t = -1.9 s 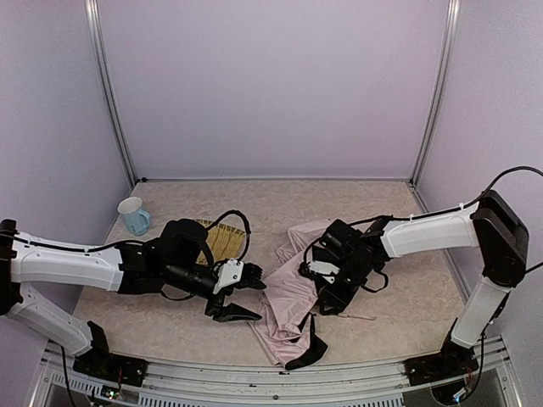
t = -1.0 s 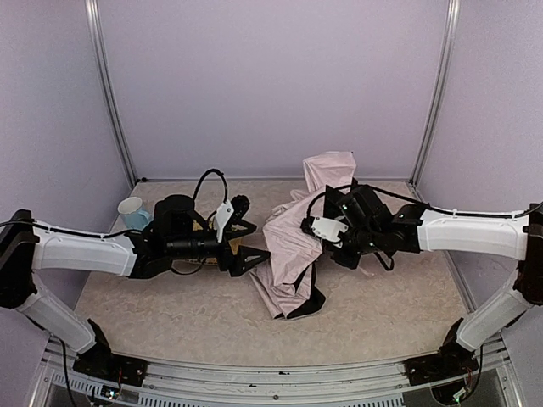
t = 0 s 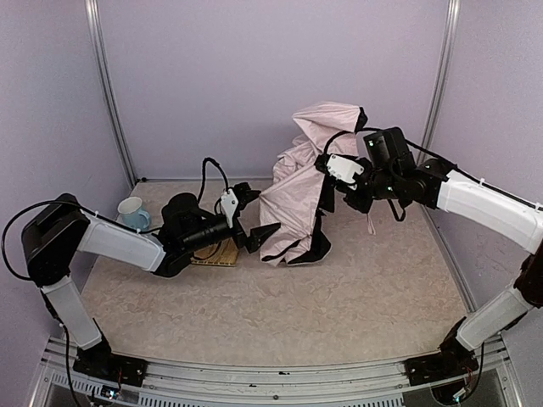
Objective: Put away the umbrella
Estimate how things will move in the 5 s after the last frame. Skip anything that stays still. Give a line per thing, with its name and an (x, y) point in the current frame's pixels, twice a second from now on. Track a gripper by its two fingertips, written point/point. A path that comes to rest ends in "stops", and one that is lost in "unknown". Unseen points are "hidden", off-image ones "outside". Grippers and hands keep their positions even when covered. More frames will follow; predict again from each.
pink and black folding umbrella: (309, 185) (357, 132) (305, 225) (291, 270) (293, 286) (294, 293) (294, 293) (293, 290) (291, 284) stops
robot's left gripper: (259, 193)/(278, 224) (242, 189)/(263, 220) (231, 207)/(251, 237) (259, 251)/(263, 294) (285, 272)/(283, 306) (281, 290)/(282, 299) (281, 296)/(281, 300) (281, 297)/(281, 301) (280, 298)/(280, 301) (253, 282)/(256, 295) (264, 275)/(263, 303)
robot's right gripper: (340, 187)/(340, 185) (382, 116)/(383, 115) (323, 251)/(324, 249) (315, 304)/(315, 303) (313, 318)/(313, 316) (319, 306)/(321, 288) (297, 325)/(298, 280) (286, 305)/(286, 304) (291, 275)/(291, 275) (281, 285)/(281, 284) (279, 285)/(279, 285)

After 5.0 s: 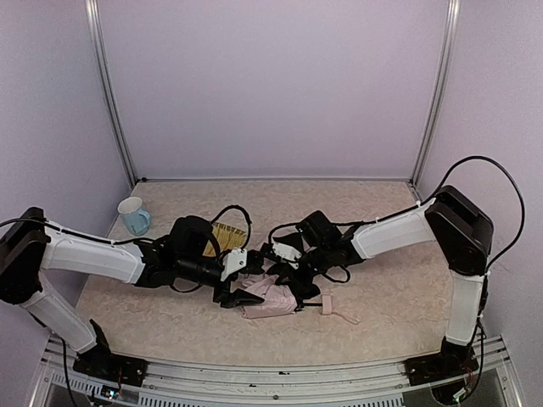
pink and black folding umbrella: (288, 283) (290, 282) (297, 278) (303, 275) (305, 282) (303, 290) (304, 297) (306, 298) (311, 292) (318, 288) (318, 290)
robot's left gripper: (263, 272)/(262, 299) (269, 285)/(268, 311) (281, 293)/(281, 306) (285, 297)/(283, 305) (286, 303)/(284, 308) (272, 292)/(272, 303) (262, 281)/(260, 308) (277, 292)/(275, 319) (280, 302)/(280, 311) (285, 305)/(284, 310) (286, 310)/(285, 315)
robot's right gripper: (279, 285)/(279, 285) (281, 286)/(281, 286) (316, 245)/(324, 237) (311, 305)/(316, 268) (299, 315)/(297, 286) (295, 309)/(295, 301) (297, 319)/(297, 313) (296, 320)/(296, 314) (302, 304)/(306, 290) (310, 311)/(316, 275) (307, 316)/(306, 290)

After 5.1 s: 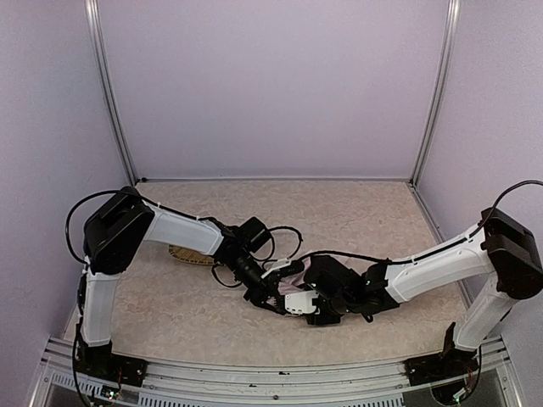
pink and black folding umbrella: (317, 290) (311, 293) (312, 305) (314, 312) (314, 313) (316, 311) (317, 304) (316, 302) (315, 302) (312, 301) (309, 299)
robot's left gripper: (286, 310)/(284, 315) (259, 287)/(259, 314) (267, 261)/(268, 304) (292, 279)/(286, 315) (287, 292)/(279, 331) (304, 290)/(299, 324) (306, 298)/(302, 316) (305, 301)/(303, 312) (301, 303)/(299, 312) (294, 306)/(291, 312) (278, 292)/(274, 313)
robot's right gripper: (306, 313)/(306, 292) (305, 311)/(306, 301) (304, 318)/(304, 312) (310, 326)/(311, 325) (308, 325)/(309, 323) (304, 320)/(307, 317) (311, 299)/(320, 283) (321, 291)/(330, 261) (314, 320)/(318, 284) (305, 318)/(307, 295) (303, 310)/(304, 299)

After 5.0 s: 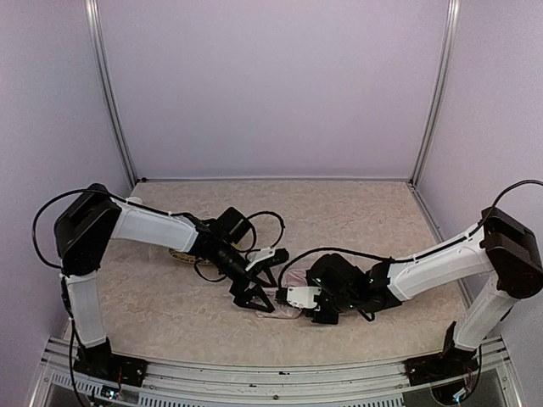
pink and black folding umbrella: (309, 298) (309, 277) (308, 218) (305, 186) (302, 179) (314, 193) (307, 262) (305, 271) (305, 266) (305, 265) (305, 261)
robot's left gripper: (275, 287)/(272, 309) (219, 189)/(236, 220) (245, 232)/(249, 261) (274, 256)/(277, 288) (290, 247)/(295, 270) (285, 268)/(285, 268) (259, 288)/(259, 288) (259, 287)/(259, 287) (274, 258)/(274, 258) (279, 241)/(279, 241) (268, 235)/(268, 235)
robot's right gripper: (304, 310)/(305, 299) (316, 295)/(318, 284) (319, 228)/(320, 216) (318, 196)/(318, 184) (319, 192)/(318, 180) (327, 191)/(331, 184) (319, 266)/(329, 259) (326, 247)/(342, 232) (335, 258)/(349, 243) (323, 281)/(336, 263) (328, 274)/(330, 272)

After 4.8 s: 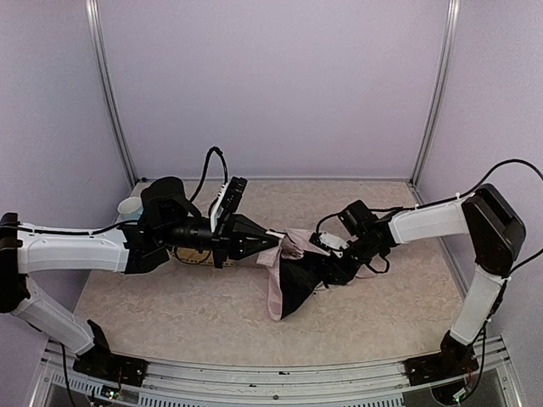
pink and black folding umbrella: (305, 265) (304, 257) (302, 259) (299, 260) (297, 262) (294, 263) stops
robot's left gripper: (277, 240)/(277, 240) (243, 214)/(243, 214) (234, 225)/(234, 225) (265, 270)/(265, 270) (248, 323)/(248, 323) (269, 343)/(268, 365) (245, 245)/(263, 264) (247, 267)/(268, 281) (249, 284)/(262, 293) (251, 293)/(254, 296) (248, 258)/(258, 278)
robot's right gripper: (325, 281)/(334, 269) (331, 271)/(332, 270) (335, 260)/(336, 259) (336, 244)/(354, 231) (316, 266)/(334, 255) (290, 253)/(298, 250) (289, 245)/(289, 245) (291, 243)/(292, 242) (290, 234)/(291, 234) (296, 232)/(296, 231) (297, 229)/(297, 228)

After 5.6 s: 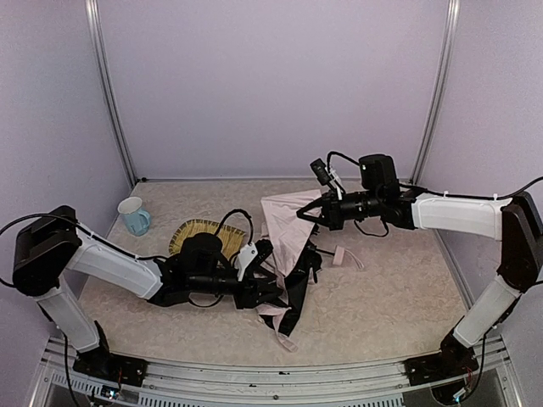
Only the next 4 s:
pink and black folding umbrella: (292, 259) (292, 259) (292, 262) (291, 265) (290, 265) (290, 267) (291, 268) (297, 259) (316, 229)
robot's left gripper: (276, 278)/(282, 291) (282, 274)/(290, 289) (291, 276)/(291, 276) (300, 240)/(300, 240) (302, 227)/(302, 227) (302, 228)/(302, 228) (277, 226)/(280, 258) (266, 229)/(272, 263) (299, 226)/(300, 227)
robot's right gripper: (299, 213)/(299, 213) (298, 212)/(298, 212) (308, 218)/(318, 209) (333, 249)/(342, 238) (302, 279)/(302, 267) (303, 286)/(303, 284) (317, 260)/(317, 260) (323, 166)/(323, 165) (313, 157)/(313, 156)

